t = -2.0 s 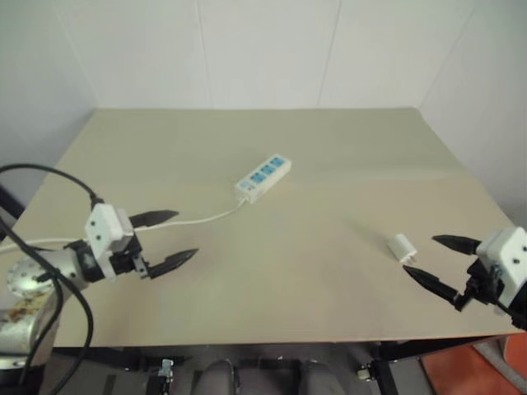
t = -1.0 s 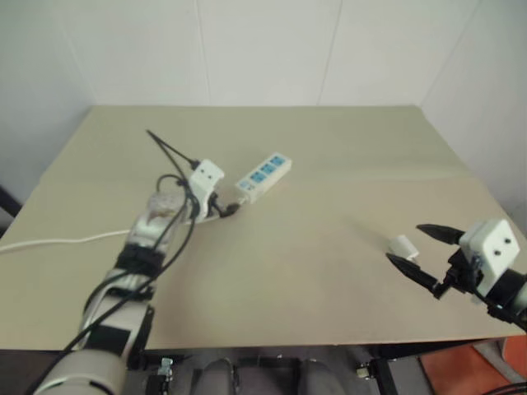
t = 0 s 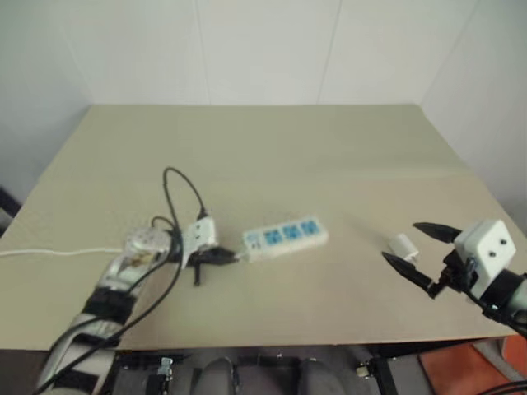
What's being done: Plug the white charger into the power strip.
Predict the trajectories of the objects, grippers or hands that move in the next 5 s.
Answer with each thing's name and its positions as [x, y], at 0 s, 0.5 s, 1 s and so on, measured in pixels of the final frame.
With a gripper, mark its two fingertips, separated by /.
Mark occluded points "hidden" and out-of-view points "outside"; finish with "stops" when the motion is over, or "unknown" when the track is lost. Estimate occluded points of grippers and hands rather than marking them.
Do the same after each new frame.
white power strip with blue sockets: [285, 239] [282, 254] [282, 254] [282, 254] [286, 255] [287, 258] [290, 268] stops
white charger: [403, 249] [403, 249] [403, 249] [403, 249] [403, 249] [403, 249] [403, 249] [406, 250] [406, 251] [403, 252] [393, 248]
left gripper: [237, 253]/[239, 260] [227, 239]/[227, 276] [254, 231]/[257, 268] [260, 239]/[264, 274] [263, 239]/[267, 272] [260, 243]/[265, 273] [264, 249]/[266, 281] stops
right gripper: [413, 225]/[381, 252] [407, 230]/[378, 257] [407, 226]/[378, 255] [408, 225]/[379, 254] [408, 222]/[379, 253] [408, 221]/[379, 251] [421, 180]/[390, 202] [408, 207]/[393, 220] [396, 230]/[389, 240] [393, 237]/[385, 248] [384, 236]/[373, 248]

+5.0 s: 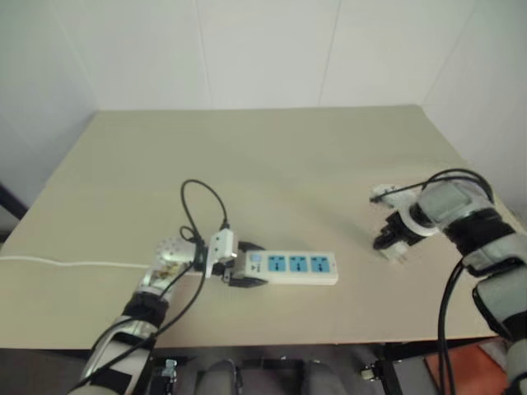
white charger: [393, 248] [313, 215] [275, 232] [274, 246] [274, 248] [276, 251] stops
left gripper: [266, 249]/[268, 282] [264, 249]/[266, 282] [264, 249]/[267, 281] [263, 249]/[266, 281] [264, 250]/[266, 282] [264, 250]/[267, 282] [265, 251]/[267, 283] [264, 252]/[267, 283] [263, 252]/[266, 284] [246, 238]/[244, 274] [203, 232]/[200, 271]
right gripper: [384, 236]/[373, 248] [308, 201]/[298, 214] [269, 217]/[262, 232] [268, 232]/[262, 249] [268, 234]/[262, 250] [270, 238]/[264, 253] [271, 241]/[265, 256] [272, 242]/[268, 262] [274, 241]/[272, 274] [298, 234]/[294, 268] [397, 210]/[384, 247]

